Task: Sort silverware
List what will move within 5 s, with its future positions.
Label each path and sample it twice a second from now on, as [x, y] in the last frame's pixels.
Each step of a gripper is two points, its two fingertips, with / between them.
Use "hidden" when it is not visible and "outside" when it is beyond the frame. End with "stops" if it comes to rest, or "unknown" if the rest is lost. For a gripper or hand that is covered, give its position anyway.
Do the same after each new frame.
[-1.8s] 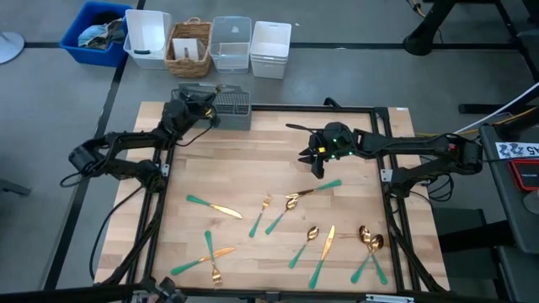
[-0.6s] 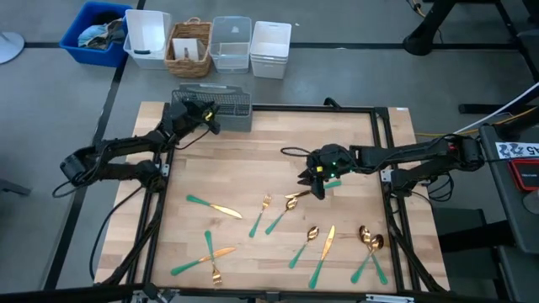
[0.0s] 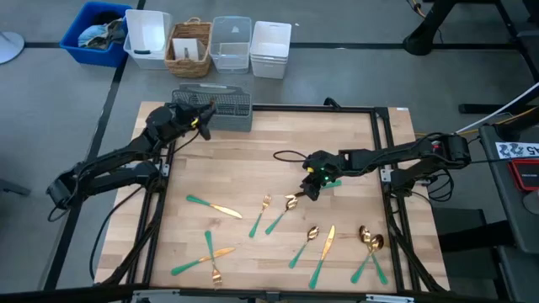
gold spoon with green handle: [282, 215] [282, 215] [282, 215] [280, 212] [275, 205] [269, 185] [262, 156] [255, 126] [247, 115] [243, 116] [241, 116]
robot's left gripper: [212, 106]/[216, 110] [225, 145]/[226, 150] [229, 169]/[227, 175] [229, 175]/[228, 181] [228, 177]/[227, 183] [228, 177]/[227, 183] [229, 178]/[228, 184] [231, 179]/[231, 185] [234, 181]/[234, 186] [234, 189]/[233, 195] [227, 219]/[224, 225]
robot's right gripper: [300, 188]/[303, 184] [298, 200]/[300, 196] [295, 202]/[298, 198] [292, 204]/[294, 201] [283, 205]/[283, 205] [265, 157]/[266, 156] [265, 106]/[265, 106] [260, 104]/[261, 104] [256, 115]/[256, 114] [256, 117]/[255, 115] [256, 120]/[256, 113]

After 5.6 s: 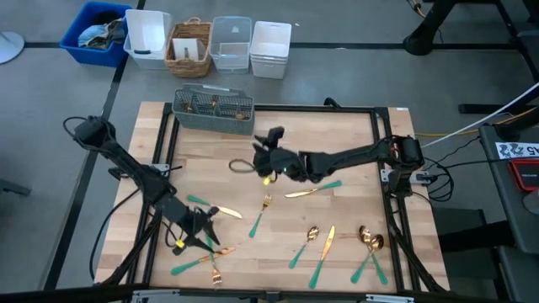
gold fork with green handle: [212, 258] [212, 258] [212, 258] [216, 257] [222, 252] [232, 242] [242, 217] [234, 160] [205, 112] [204, 108] [203, 104]
robot's left gripper: [219, 247]/[214, 253] [218, 263]/[212, 269] [217, 260]/[212, 266] [216, 262]/[215, 262] [228, 256]/[228, 257] [241, 245]/[240, 246] [251, 212]/[251, 212] [236, 152]/[237, 153] [201, 104]/[201, 105] [209, 76]/[209, 76] [217, 82]/[217, 82]
robot's right gripper: [254, 145]/[255, 138] [245, 204]/[245, 195] [251, 240]/[249, 231] [258, 254]/[255, 245] [274, 232]/[272, 223] [296, 203]/[295, 195] [314, 168]/[315, 160] [326, 162]/[328, 156] [311, 177]/[312, 170] [306, 177]/[307, 170] [307, 177]/[308, 170]

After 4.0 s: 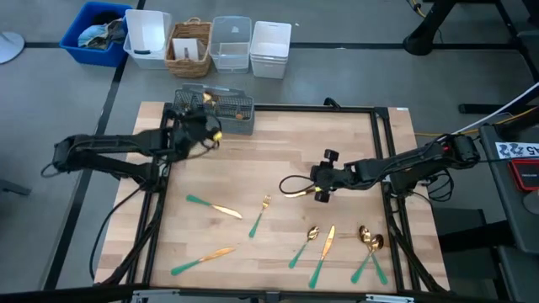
gold fork with green handle: [205, 112] [204, 108] [203, 104] [202, 99] [211, 104] [216, 106] stops
robot's left gripper: [201, 104]/[201, 105] [209, 76]/[209, 76] [217, 82]/[217, 82] [205, 93]/[205, 93] [204, 102]/[206, 103] [207, 104]/[213, 106] [229, 124]/[233, 128] [242, 162]/[242, 168] [241, 180]/[240, 186] [240, 188]/[239, 194] [239, 188]/[238, 194]
robot's right gripper: [311, 177]/[312, 170] [306, 177]/[307, 170] [307, 177]/[308, 170] [308, 177]/[309, 170] [307, 177]/[308, 170] [309, 189]/[310, 182] [309, 196]/[309, 189] [285, 197]/[286, 190] [272, 198]/[273, 192] [264, 204]/[265, 199] [263, 201]/[263, 201]

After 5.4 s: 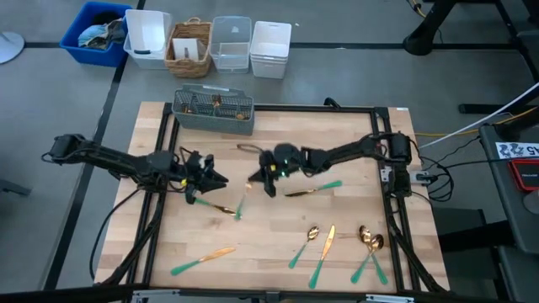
gold fork with green handle: [243, 201] [230, 140] [218, 105] [211, 107] stops
robot's left gripper: [228, 182]/[226, 185] [216, 177]/[216, 177] [217, 174]/[217, 174] [217, 175]/[217, 175] [217, 175]/[217, 175] [218, 193]/[218, 193] [218, 208]/[218, 209] [216, 206]/[215, 210] [216, 202]/[214, 209] [216, 205]/[216, 206] [221, 204]/[221, 206]
robot's right gripper: [249, 179]/[249, 179] [230, 107]/[230, 107] [221, 89]/[221, 88] [220, 97]/[220, 97] [219, 100]/[221, 94] [226, 118]/[226, 112] [272, 182]/[271, 177] [279, 212]/[279, 207] [278, 215]/[277, 210] [278, 215]/[277, 210] [284, 202]/[284, 197]

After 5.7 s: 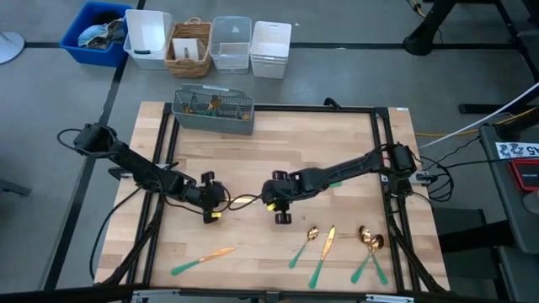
gold knife with green handle: [226, 200] [224, 198] [223, 194] [222, 188] [221, 187] [221, 188] [223, 193] [224, 199] [224, 202] [225, 205] [226, 206]
robot's left gripper: [226, 199]/[226, 200] [221, 197]/[221, 203] [221, 193]/[222, 198] [222, 188]/[223, 192] [217, 185]/[219, 189] [219, 189]/[219, 190] [222, 191]/[222, 193] [223, 200]/[224, 201] [223, 201]/[224, 202] [225, 205]/[225, 207] [226, 207]/[227, 208]
robot's right gripper: [271, 205]/[271, 200] [254, 206]/[254, 201] [254, 207]/[253, 202] [254, 207]/[254, 203] [254, 207]/[254, 203] [253, 200]/[253, 196] [252, 193]/[253, 188] [262, 193]/[262, 189] [267, 194]/[266, 190] [260, 201]/[258, 197] [256, 202]/[255, 198]

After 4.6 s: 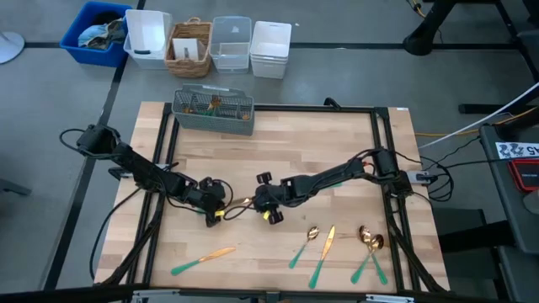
gold knife with green handle: [225, 205] [226, 207] [228, 208] [228, 208] [229, 209] [229, 209] [231, 210] [233, 210] stops
robot's left gripper: [225, 206]/[225, 207] [227, 207]/[227, 208] [229, 207]/[229, 209] [230, 208]/[230, 209] [231, 208]/[231, 209] [232, 209]/[232, 209] [231, 209]/[232, 214] stops
robot's right gripper: [259, 202]/[258, 198] [256, 202]/[255, 198] [256, 202]/[255, 198] [252, 202]/[251, 198] [252, 202]/[251, 198] [252, 200]/[251, 200] [252, 201]/[251, 200] [257, 194]/[257, 192] [268, 192]/[268, 191] [263, 198]/[262, 196] [263, 208]/[260, 199]

